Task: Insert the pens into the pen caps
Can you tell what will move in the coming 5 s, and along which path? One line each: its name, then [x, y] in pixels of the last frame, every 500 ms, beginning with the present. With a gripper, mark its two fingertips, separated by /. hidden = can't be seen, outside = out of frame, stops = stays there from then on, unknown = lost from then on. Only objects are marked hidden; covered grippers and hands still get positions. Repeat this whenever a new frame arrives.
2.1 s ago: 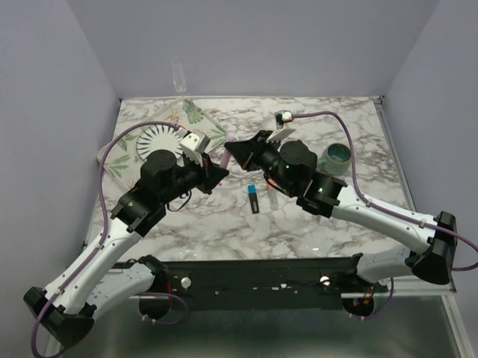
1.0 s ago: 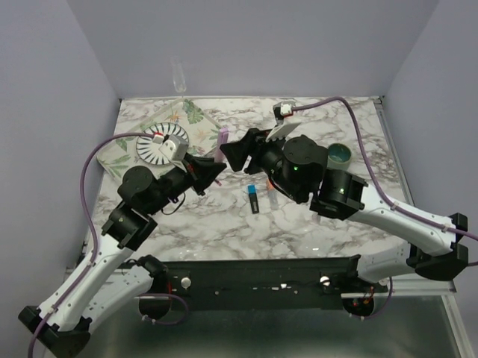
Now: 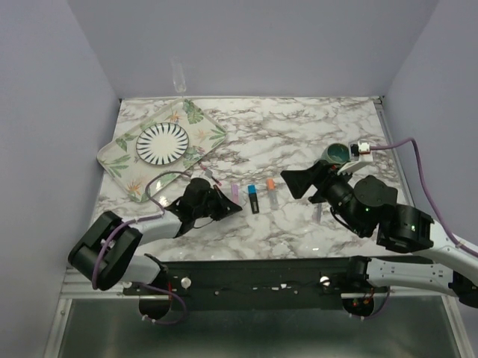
thin purple pen: [319, 210] [319, 210] [319, 210] [319, 210] [319, 210] [319, 210] [319, 210] [318, 208] [318, 186] [288, 180] [275, 176]
robot's left gripper: [241, 208]/[241, 208] [249, 208]/[251, 207] [239, 213]/[250, 203] [219, 187]/[235, 179] [207, 173]/[227, 170] [203, 167]/[224, 167] [200, 165]/[221, 165] [197, 162]/[219, 163] [212, 160]/[231, 164] [240, 166]/[253, 171] [268, 178]/[273, 181]
robot's right gripper: [284, 171]/[304, 170] [284, 170]/[305, 171] [285, 170]/[305, 170] [283, 179]/[299, 180] [315, 202]/[321, 205] [320, 206]/[324, 208] [318, 205]/[322, 206] [319, 204]/[319, 204] [320, 181]/[320, 181] [287, 174]/[287, 174] [275, 170]/[275, 170]

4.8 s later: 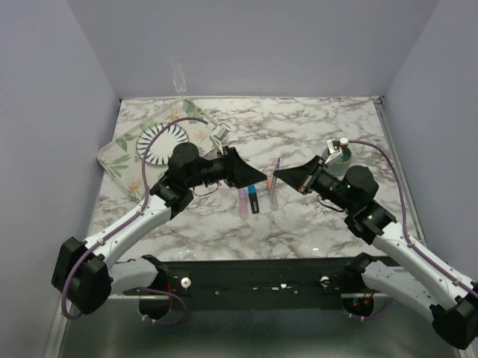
thin purple pen: [275, 177] [275, 174] [264, 167] [243, 159] [232, 159] [231, 160] [231, 160] [230, 160] [227, 159] [215, 155] [195, 149]
robot's left gripper: [261, 173]/[267, 176] [275, 182]/[277, 184] [273, 181]/[273, 181] [245, 168]/[245, 168] [233, 171]/[233, 171] [234, 172]/[234, 172] [234, 172]/[234, 172] [232, 172]/[232, 172] [231, 171]/[231, 171] [222, 167]/[222, 167] [196, 157]/[196, 157]
robot's right gripper: [276, 171]/[276, 171] [278, 168]/[278, 168] [276, 167]/[283, 171] [321, 170]/[330, 182] [332, 177]/[347, 179] [341, 184]/[352, 182] [342, 183]/[350, 182] [342, 184]/[348, 183] [347, 185]/[347, 185] [308, 189]/[308, 188] [296, 192]/[296, 191]

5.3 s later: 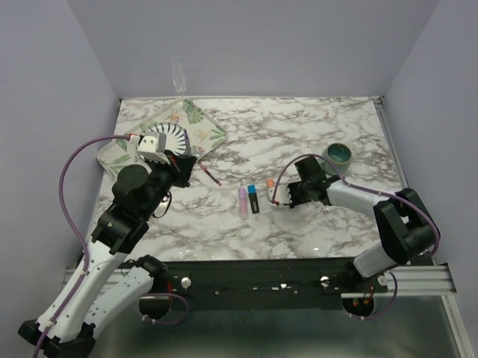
thin purple pen: [188, 147] [187, 147] [186, 146] [185, 146] [183, 147] [182, 147] [182, 147] [183, 147] [183, 147] [186, 147] [204, 153]
robot's left gripper: [194, 156]/[194, 156] [193, 155]/[193, 155] [192, 155]/[192, 155] [192, 156]/[192, 156] [190, 156]/[190, 156] [190, 156]/[190, 156] [190, 156]/[190, 156] [191, 156]/[191, 156] [191, 157]/[191, 157] [191, 157]/[191, 157] [212, 161]/[212, 161]
robot's right gripper: [292, 195]/[291, 193] [289, 199]/[287, 190] [282, 181]/[283, 170] [269, 155]/[274, 157] [276, 181]/[281, 192] [293, 189]/[295, 199] [293, 192]/[295, 202] [293, 193]/[294, 201] [291, 194]/[292, 201] [289, 196]/[289, 197] [299, 169]/[299, 169]

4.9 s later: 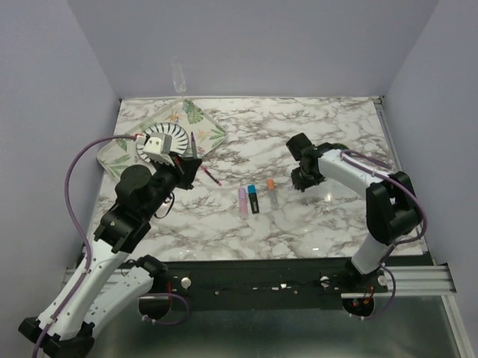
thin purple pen: [194, 148] [242, 170] [247, 173] [249, 175] [249, 175] [249, 177] [247, 183] stops
small lilac pen cap: hidden [280, 128] [267, 144] [260, 155] [257, 156] [253, 166] [252, 172] [250, 174] [252, 176] stops
robot's left gripper: [201, 159]/[201, 159] [243, 180]/[243, 180] [250, 187]/[250, 187] [250, 187]/[250, 187] [250, 187]/[250, 187] [249, 189]/[249, 189] [247, 193]/[247, 193] stops
robot's right gripper: [296, 187]/[297, 188] [282, 122]/[283, 122] [263, 140]/[264, 140] [261, 147]/[261, 146] [257, 147]/[257, 147] [255, 158]/[255, 158] [254, 165]/[254, 165] [250, 167]/[250, 166] [253, 171]/[253, 171] [251, 173]/[251, 173] [255, 172]/[256, 172]

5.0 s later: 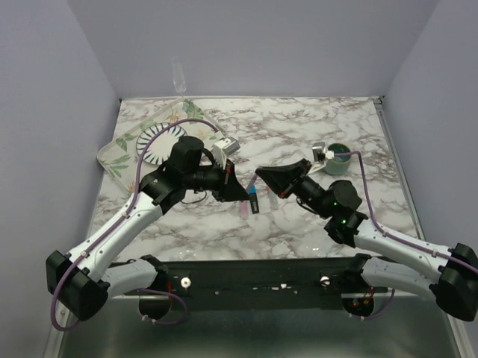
thin purple pen: [250, 186] [252, 180] [246, 164] [247, 171] [248, 181] [258, 193] [267, 200] stops
small lilac pen cap: [255, 177] [256, 170] [249, 152] [248, 158] [249, 169] [257, 183] [265, 189] [267, 192] stops
robot's left gripper: [249, 193]/[249, 193] [251, 187]/[251, 187] [246, 178]/[246, 178] [237, 191]/[237, 191] [233, 202]/[233, 202] [262, 199]/[262, 199] [268, 206]/[268, 206] [259, 205]/[270, 200] [211, 169]/[219, 163] [208, 178]/[214, 174] [208, 182]/[215, 178]
robot's right gripper: [256, 172]/[256, 172] [259, 162]/[259, 161] [268, 161]/[285, 152] [291, 170]/[310, 164] [303, 174]/[321, 170] [307, 177]/[325, 174] [311, 178]/[330, 175] [317, 180]/[335, 180] [311, 181]/[329, 181] [315, 181]/[333, 181] [315, 181]/[333, 181]

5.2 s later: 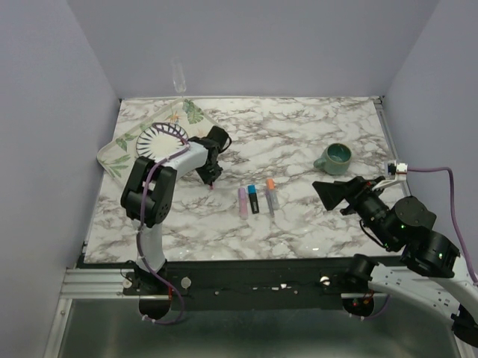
thin red pen: [209, 177] [209, 177] [228, 167] [250, 158] [261, 173] [265, 179] [265, 178] [253, 170] [236, 159] [229, 156] [229, 156]
robot's left gripper: [209, 182]/[212, 180] [212, 183]/[212, 183] [225, 182]/[225, 182] [250, 167]/[250, 167] [260, 185]/[260, 185] [263, 188]/[263, 188] [266, 188]/[266, 188] [255, 176]/[255, 176] [234, 166]/[234, 166] stops
robot's right gripper: [315, 181]/[333, 181] [315, 181]/[333, 181] [301, 189]/[319, 192] [272, 187]/[288, 187] [258, 169]/[270, 166] [267, 167]/[267, 167] [267, 166]/[267, 166] [273, 178]/[283, 183] [314, 213]/[318, 218] [312, 213]/[317, 219] [308, 212]/[312, 218]

